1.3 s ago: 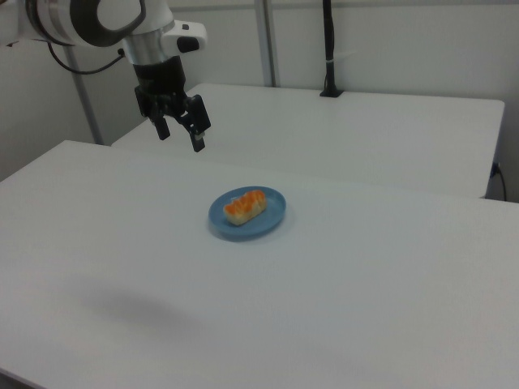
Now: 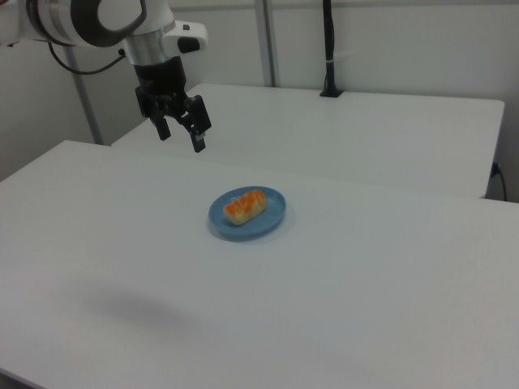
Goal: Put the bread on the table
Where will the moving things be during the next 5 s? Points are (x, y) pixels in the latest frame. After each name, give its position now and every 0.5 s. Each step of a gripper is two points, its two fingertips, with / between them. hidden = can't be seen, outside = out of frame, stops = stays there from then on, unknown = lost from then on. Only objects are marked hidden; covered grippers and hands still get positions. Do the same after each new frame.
orange-topped bread roll: (245, 207) (245, 207) (245, 207) (245, 207) (245, 207) (245, 207) (245, 207) (245, 207) (256, 203) (269, 197) (318, 239)
gripper: (199, 149)/(168, 139) (199, 152)/(165, 142) (203, 153)/(167, 146) (227, 160)/(194, 151) (250, 181)/(226, 166) (255, 200)/(236, 183) (256, 211)/(239, 195) (249, 215)/(233, 198) (251, 211)/(243, 204) (271, 202)/(263, 199) (328, 235)/(316, 234)

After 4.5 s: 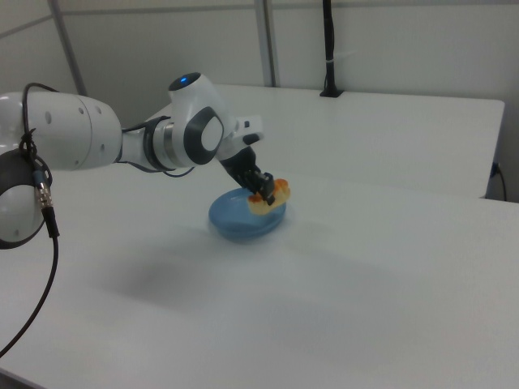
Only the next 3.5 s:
orange-topped bread roll: (269, 197) (318, 239) (344, 268) (354, 288) (358, 297) stops
gripper: (271, 202)/(263, 199) (327, 234)/(316, 234) (361, 293)/(348, 292) (375, 300)/(344, 296) (360, 289)/(319, 277) (290, 213)/(256, 192) (231, 166)/(208, 145) (212, 156)/(178, 146)

